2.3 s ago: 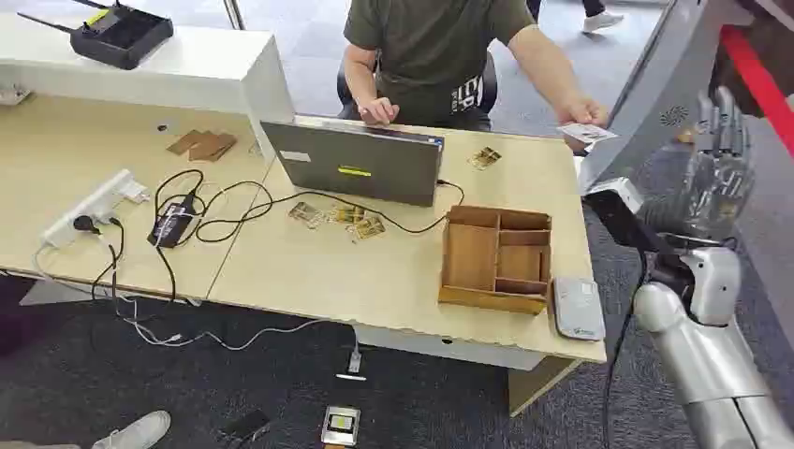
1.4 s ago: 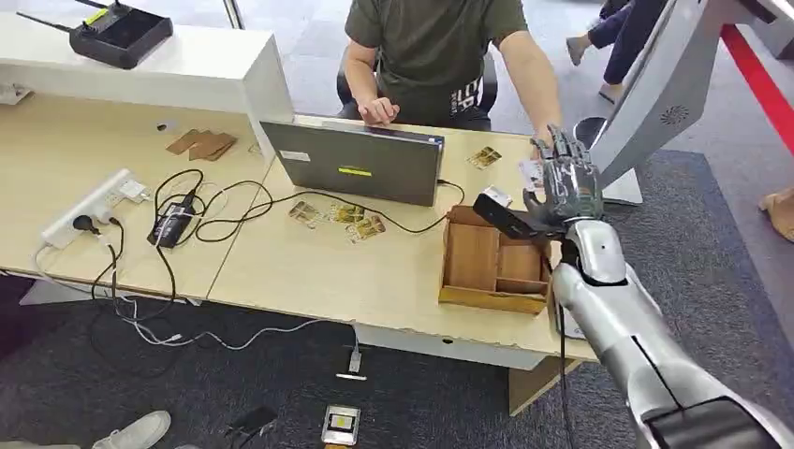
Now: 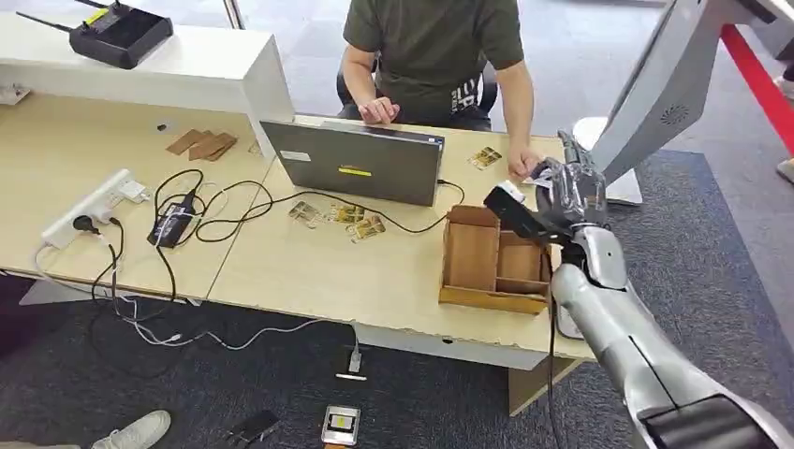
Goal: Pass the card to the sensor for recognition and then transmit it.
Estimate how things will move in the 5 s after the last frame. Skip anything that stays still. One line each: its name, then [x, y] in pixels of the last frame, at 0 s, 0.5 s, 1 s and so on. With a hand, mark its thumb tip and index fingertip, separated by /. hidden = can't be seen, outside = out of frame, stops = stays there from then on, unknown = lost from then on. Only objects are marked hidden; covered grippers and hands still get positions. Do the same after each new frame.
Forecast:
white card: [546, 179] [592, 203] [634, 233] [646, 274] [613, 283] [580, 293] [573, 295] [577, 292] [579, 252] [541, 166] hidden
robot hand: [535, 177]/[543, 162] [584, 206]/[593, 191] [629, 239]/[638, 222] [642, 280]/[653, 262] [605, 292]/[617, 277] [569, 304]/[582, 291] [561, 304]/[573, 291] [564, 296]/[576, 282] [567, 250]/[580, 233] [538, 167]/[551, 151] [511, 132]/[522, 116]
human hand on the right: [527, 172]/[520, 179] [519, 172]/[520, 181] [512, 171]/[521, 182] [511, 171]/[520, 182] [511, 171]/[520, 182] [511, 171]/[520, 182] [511, 171]/[520, 182] [511, 171]/[520, 182] [511, 170]/[520, 182] [500, 125]/[502, 138] [487, 105]/[491, 117]

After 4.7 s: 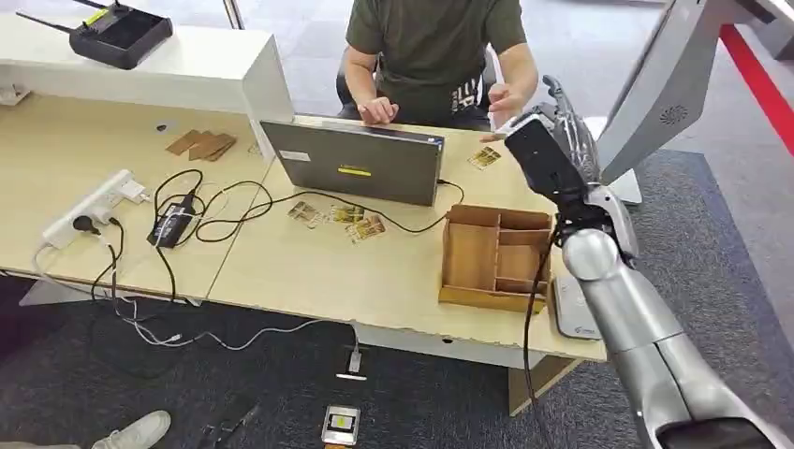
white card: [519, 125] hidden hidden hidden [496, 151] hidden hidden hidden hidden hidden hidden
robot hand: [522, 128]/[535, 112] [503, 135]/[513, 119] [507, 181]/[519, 145] [518, 236]/[532, 176] [528, 291]/[545, 207] [523, 307]/[540, 230] [517, 322]/[536, 253] [510, 318]/[521, 251] [504, 322]/[510, 257] [510, 324]/[516, 257] [515, 320]/[522, 252]
human hand on the right: [493, 96]/[490, 109] [483, 111]/[491, 123] [484, 120]/[492, 132] [488, 128]/[493, 140] [491, 136]/[494, 148] [485, 144]/[491, 156] [479, 151]/[488, 165] stops

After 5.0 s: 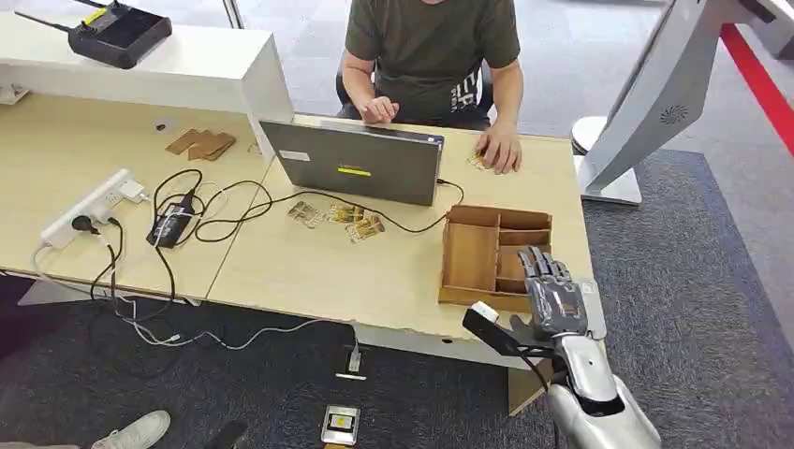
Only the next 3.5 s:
brown card: [520, 263] [520, 263] [517, 273] [521, 271] hidden hidden [481, 184] [490, 146]
robot hand: [515, 320]/[522, 252] [519, 299]/[520, 282] [510, 303]/[507, 293] [527, 289]/[533, 270] [516, 244]/[519, 224] [496, 191]/[496, 173] [489, 183]/[490, 164] [522, 186]/[527, 140]
human hand on the right: [478, 151]/[486, 165] [478, 151]/[486, 165] [478, 151]/[486, 165] [478, 151]/[487, 165] [473, 136]/[482, 151] [467, 118]/[475, 132] [473, 139]/[482, 153] [482, 134]/[482, 145]

